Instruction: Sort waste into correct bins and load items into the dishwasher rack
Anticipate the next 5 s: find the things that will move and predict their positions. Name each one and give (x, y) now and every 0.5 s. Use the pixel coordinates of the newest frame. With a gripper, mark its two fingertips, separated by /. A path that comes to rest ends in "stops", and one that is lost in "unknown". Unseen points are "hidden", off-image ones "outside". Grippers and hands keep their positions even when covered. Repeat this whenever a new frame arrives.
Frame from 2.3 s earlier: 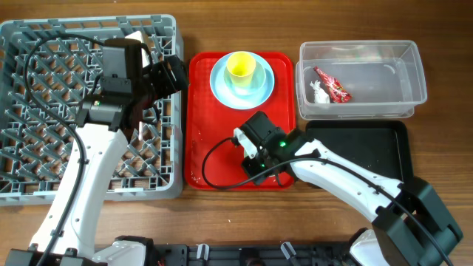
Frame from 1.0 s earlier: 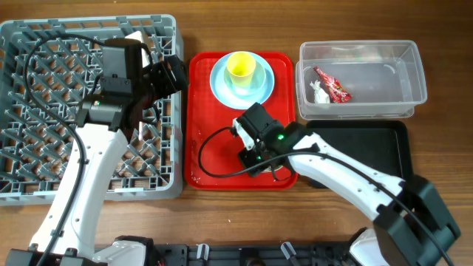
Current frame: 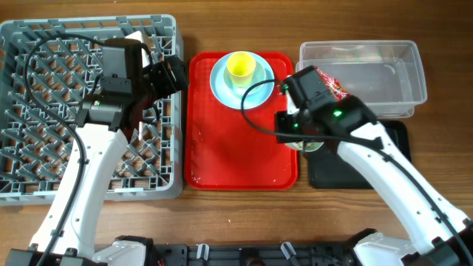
mint green bowl: (305, 131) (316, 134) (332, 135) (342, 136) (343, 145) (340, 140) (338, 139) (349, 141) (351, 140) (351, 135) (355, 126)
rice and food scraps: (306, 139) (318, 140) (336, 140) (349, 142) (351, 149) (348, 146) (347, 146) (358, 160) (360, 163) (357, 163) (354, 163)
robot's right gripper: (282, 127)/(283, 127) (305, 128)/(306, 128) (320, 128)/(320, 128) (335, 135)/(335, 135) (341, 137)/(341, 138) (340, 132)/(340, 132) (342, 133)/(342, 133) (355, 136)/(355, 136) (357, 133)/(357, 133) (357, 130)/(357, 130) (360, 124)/(360, 124)

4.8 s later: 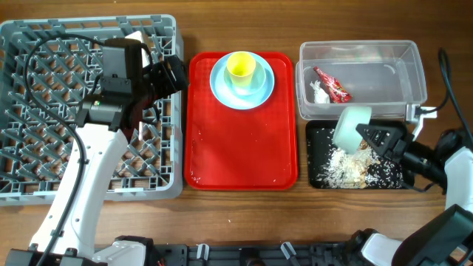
mint green bowl: (352, 129) (355, 126) (355, 124) (355, 131) (345, 128) (305, 127) (265, 148) stops
robot's right gripper: (358, 126)/(358, 126) (363, 118)/(363, 118) (362, 120)/(362, 120) (359, 127)/(359, 128) (373, 119)/(373, 119) (270, 136)/(270, 136) (247, 157)/(248, 157) (242, 159)/(255, 150) (225, 90)/(236, 80) (252, 75)/(269, 67) (297, 56)/(332, 54)

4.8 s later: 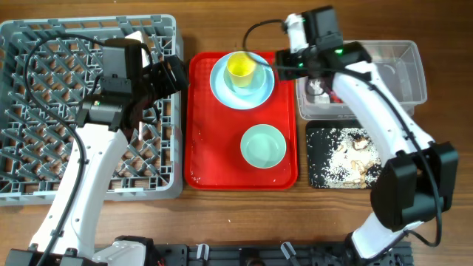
mint green bowl: (263, 146) (263, 146) (263, 146) (263, 146) (263, 146) (258, 143) (240, 135) (237, 133) stops
robot's left gripper: (150, 79)/(184, 66) (150, 79)/(184, 66) (150, 79)/(184, 66) (176, 94)/(188, 90) (231, 127)/(246, 126) (234, 137)/(245, 137) (198, 124)/(217, 125) (238, 133)/(250, 133) (257, 137)/(267, 140) (255, 137)/(262, 139) (255, 138)/(255, 138)
robot's right gripper: (274, 65)/(295, 60) (300, 56)/(334, 54) stops

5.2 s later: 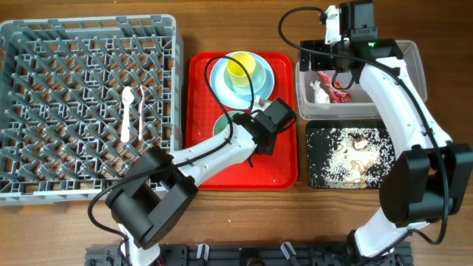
mint green bowl: (235, 132) (211, 103) (186, 73) (160, 44) (153, 47) (147, 52) (146, 64) stops
robot's left gripper: (255, 137)/(255, 137) (242, 107)/(242, 107) (147, 14)/(147, 14) (158, 39)/(158, 39) (156, 39)/(156, 39) (117, 42)/(118, 36) (125, 12)/(126, 7) (213, 56)/(234, 53) (219, 70)/(237, 69) (240, 59)/(248, 61) (256, 63)/(267, 71)

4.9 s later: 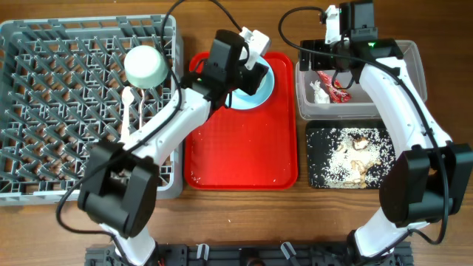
robot's left gripper: (256, 61)/(267, 69) (251, 66)/(264, 74) (249, 68)/(257, 73) (253, 65)/(253, 65) (250, 64)/(250, 64) (251, 70)/(251, 70) (247, 69)/(255, 73) (247, 72)/(252, 75) (247, 70)/(247, 70) (207, 60)/(208, 60) (140, 71)/(140, 71)

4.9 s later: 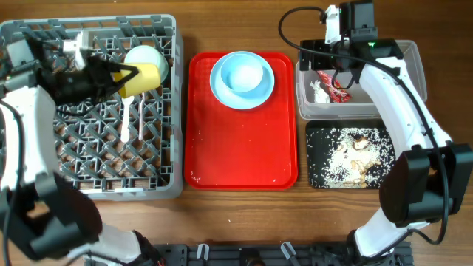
mint green bowl: (146, 66) (146, 66) (146, 66) (146, 66) (146, 66) (146, 66) (146, 71) (147, 74) stops
yellow cup: (137, 79) (151, 83) (164, 86) (165, 86) (163, 86) (158, 86) (144, 100) (135, 102) (129, 103) (129, 103) (127, 106)
robot's left gripper: (138, 71)/(138, 71) (149, 75)/(149, 75) (164, 77)/(164, 77) (161, 81)/(161, 80) (158, 83)/(159, 81) (152, 83)/(153, 81) (142, 91)/(147, 86) (114, 107)/(135, 87) (83, 92)/(110, 68) (94, 103)/(114, 87) (126, 99)/(130, 95)

